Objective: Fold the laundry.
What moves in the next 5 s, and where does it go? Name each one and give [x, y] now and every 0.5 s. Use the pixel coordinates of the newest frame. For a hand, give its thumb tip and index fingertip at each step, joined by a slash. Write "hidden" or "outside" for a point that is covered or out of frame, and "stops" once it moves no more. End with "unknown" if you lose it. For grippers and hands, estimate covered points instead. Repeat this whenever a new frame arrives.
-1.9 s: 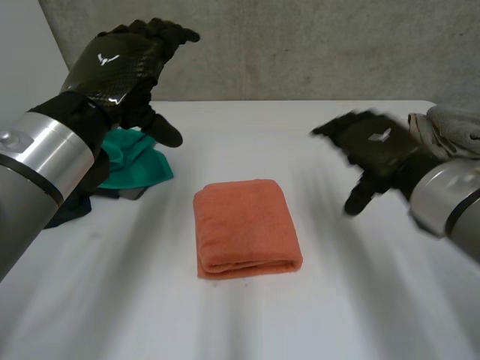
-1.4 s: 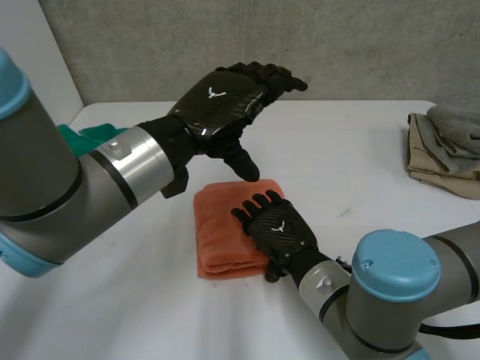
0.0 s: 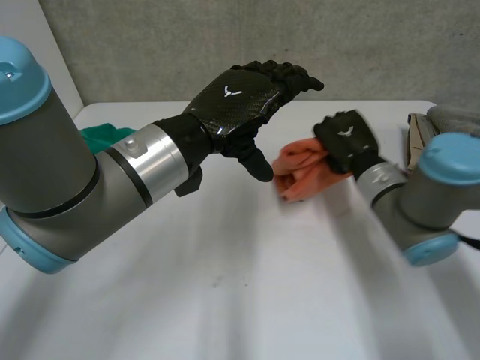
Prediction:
orange towel: [315, 166] [417, 93] [451, 120] [451, 124] stops
green towel: [103, 156] [103, 156] [103, 156] [103, 156] [103, 156] [103, 156] [144, 147] [281, 206] [272, 220] [251, 212] [229, 203]
left robot hand: [269, 177]/[321, 87] [270, 174]/[324, 83] [271, 180]/[325, 90] [281, 177]/[339, 79] [269, 158]/[329, 53] [131, 163]/[147, 121] [152, 134]/[161, 103] [252, 196]/[268, 156] [209, 215]/[228, 147] [198, 180]/[213, 133] [187, 146]/[197, 120]
right robot hand: [331, 166]/[318, 141] outside outside outside outside [353, 225]/[319, 157] [360, 223]/[330, 154] [374, 228]/[349, 157] [374, 260]/[353, 192] [393, 205]/[372, 157] [411, 150]/[391, 121]

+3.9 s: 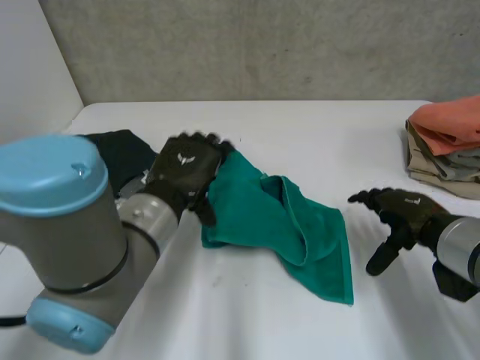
green towel: [276, 222] [255, 213] [234, 205] [231, 210] [234, 218] [264, 230] [271, 86] [263, 179] [281, 193] [281, 190] [296, 184]
left robot hand: [211, 222]/[231, 149] [200, 187]/[216, 136] [190, 152]/[200, 123] [192, 152]/[204, 124] [197, 159]/[211, 129] [175, 214]/[185, 192] [159, 22]/[173, 6] [195, 196]/[204, 164] [181, 213]/[197, 183] [178, 201]/[193, 171] [165, 173]/[180, 142]
right robot hand: [371, 271]/[349, 200] [389, 216]/[368, 164] [407, 161]/[387, 129] [348, 167]/[330, 142] [269, 187]/[253, 166] [381, 205]/[354, 183] [390, 45]/[375, 19] [349, 220]/[327, 195] [361, 191]/[318, 142] [329, 167]/[311, 149] [417, 169]/[385, 142]

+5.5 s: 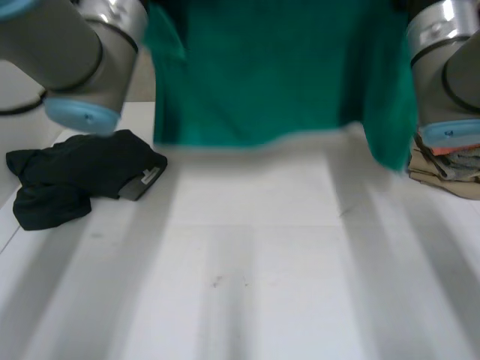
green towel: [279, 69] [262, 131] [265, 189] [267, 202] [269, 204] [282, 211] [296, 217] [298, 95] [274, 107] [283, 226] [293, 233]
left robot hand: [156, 6]/[173, 0] [170, 167]/[184, 137] [161, 233]/[172, 204] [142, 232]/[157, 202] [143, 233]/[158, 202] [143, 227]/[158, 200] [144, 221]/[158, 197] outside [139, 141]/[149, 119] [118, 279]/[143, 242] [148, 236]/[167, 211]
right robot hand: [405, 7]/[390, 0] [367, 172]/[347, 141] [374, 220]/[355, 190] [389, 254]/[351, 196] [367, 202]/[321, 172] [406, 203]/[368, 177] [445, 205]/[415, 183] outside [396, 138]/[382, 114] [452, 250]/[424, 225] [440, 219]/[419, 199]

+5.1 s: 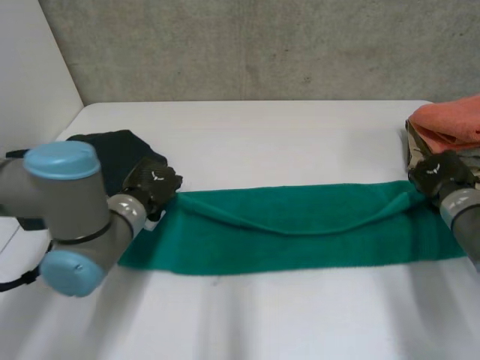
green towel: [294, 229] [297, 223] [298, 221] [299, 218] [300, 220] [329, 224] [279, 226] [270, 227] [263, 230] [249, 235] [249, 236]
left robot hand: [157, 217]/[174, 195] [167, 196]/[180, 174] [173, 198]/[189, 156] [175, 200]/[196, 147] [175, 213]/[197, 152] [178, 214]/[202, 148] [146, 213]/[166, 142] [184, 218]/[206, 151] [186, 219]/[206, 152] [179, 219]/[193, 148] [235, 223]/[250, 154]
right robot hand: [433, 204]/[415, 185] [420, 191]/[407, 166] [413, 183]/[401, 151] [397, 173]/[386, 128] [444, 236]/[415, 187] [471, 222]/[466, 209] [257, 233]/[235, 214] [295, 245]/[272, 218] [301, 253]/[275, 222] [245, 245]/[217, 199] [286, 230]/[262, 168]

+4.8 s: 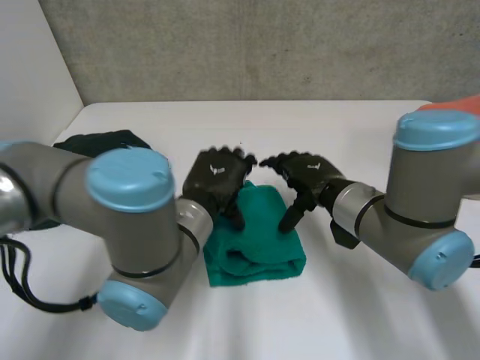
green towel: [250, 236] [249, 236] [256, 222] [269, 199] [282, 176] [344, 146] [356, 179] [361, 199] [333, 160] [283, 184] [260, 219]
left robot hand: [240, 227]/[253, 160] [227, 217]/[245, 145] [222, 211]/[244, 138] [221, 208]/[247, 136] [221, 205]/[250, 134] [224, 200]/[254, 126] [226, 210]/[257, 137] [232, 219]/[263, 146] [207, 187]/[234, 107] [200, 189]/[221, 113] [214, 205]/[232, 156]
right robot hand: [283, 227]/[261, 164] [290, 234]/[264, 176] [297, 224]/[271, 173] [303, 201]/[281, 160] [310, 179]/[291, 147] [368, 139]/[349, 108] [389, 174]/[372, 144] [384, 219]/[369, 182] [346, 141]/[342, 107] [347, 159]/[332, 109] [332, 208]/[303, 151]

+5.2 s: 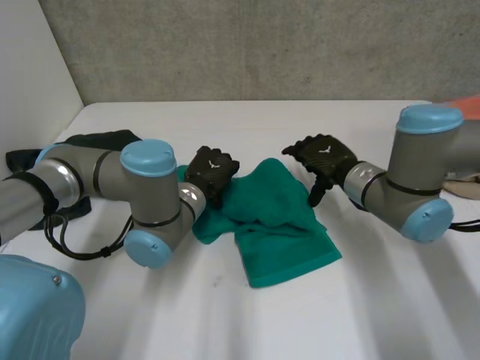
green towel: [259, 219] [261, 205] [262, 192] [265, 190] [265, 151] [284, 215] [277, 218] [277, 218] [277, 218] [276, 217] [269, 213]
left robot hand: [218, 205]/[235, 169] [201, 192]/[218, 149] [183, 180]/[201, 129] [182, 181]/[196, 149] [159, 123]/[168, 105] [181, 189]/[191, 167] [210, 227]/[232, 170] [233, 211]/[261, 170] [217, 168]/[243, 116] [217, 222]/[237, 198] [213, 180]/[233, 153]
right robot hand: [313, 202]/[283, 151] [313, 204]/[288, 153] [314, 205]/[292, 154] [286, 185]/[274, 158] [336, 97]/[323, 70] [319, 166]/[299, 130] [346, 230]/[315, 168] [365, 265]/[335, 200] [319, 245]/[300, 179] [328, 258]/[307, 193] [330, 251]/[309, 184]

